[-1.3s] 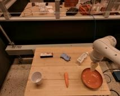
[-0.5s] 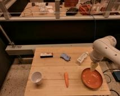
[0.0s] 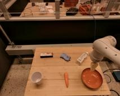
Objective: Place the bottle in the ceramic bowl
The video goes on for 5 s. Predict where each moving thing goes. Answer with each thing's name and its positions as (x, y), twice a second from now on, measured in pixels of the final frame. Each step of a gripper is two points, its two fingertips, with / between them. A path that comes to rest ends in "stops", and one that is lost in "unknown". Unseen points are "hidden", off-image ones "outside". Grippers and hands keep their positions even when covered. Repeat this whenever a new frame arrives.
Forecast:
robot gripper: (92, 71)/(90, 56) (92, 70)/(90, 55) (91, 69)/(89, 54) (91, 68)/(89, 54) (91, 67)/(88, 53) (90, 66)/(88, 52) (90, 66)/(87, 52) (90, 65)/(87, 52) (90, 65)/(86, 51) (89, 64)/(86, 51) (89, 64)/(86, 51)

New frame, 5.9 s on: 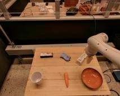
robot gripper: (88, 63)/(85, 50) (88, 63)/(85, 50) (87, 63)/(84, 50) (87, 63)/(84, 50) (87, 63)/(84, 50) (86, 62)/(83, 50) (86, 62)/(83, 50) (85, 62)/(82, 50) (85, 62)/(82, 50) stops

